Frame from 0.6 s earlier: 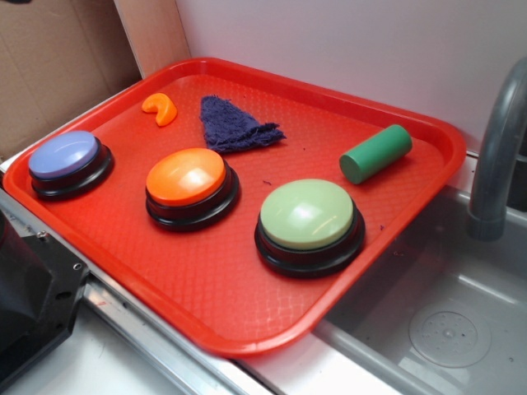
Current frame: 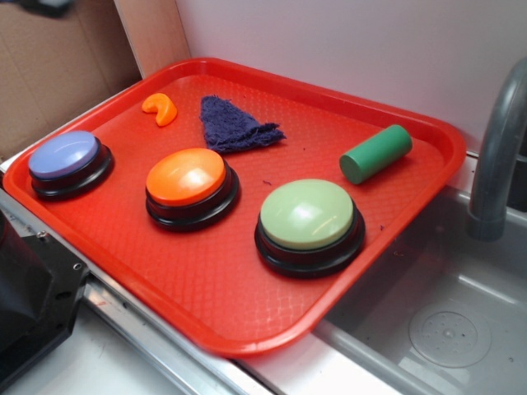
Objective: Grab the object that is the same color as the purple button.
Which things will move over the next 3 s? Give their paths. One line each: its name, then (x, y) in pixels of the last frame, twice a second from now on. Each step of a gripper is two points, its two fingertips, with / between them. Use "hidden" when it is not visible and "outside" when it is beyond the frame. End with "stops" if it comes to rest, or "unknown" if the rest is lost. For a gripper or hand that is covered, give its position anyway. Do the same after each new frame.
dark purple cloth: (234, 128) (234, 128) (234, 128) (227, 130) (221, 122) (191, 84) (133, 34)
robot's right gripper: (30, 17)/(76, 30) (185, 72)/(248, 72) (224, 117)/(283, 102) (195, 135)/(247, 118) (201, 143)/(240, 132) (194, 74)/(220, 72) outside

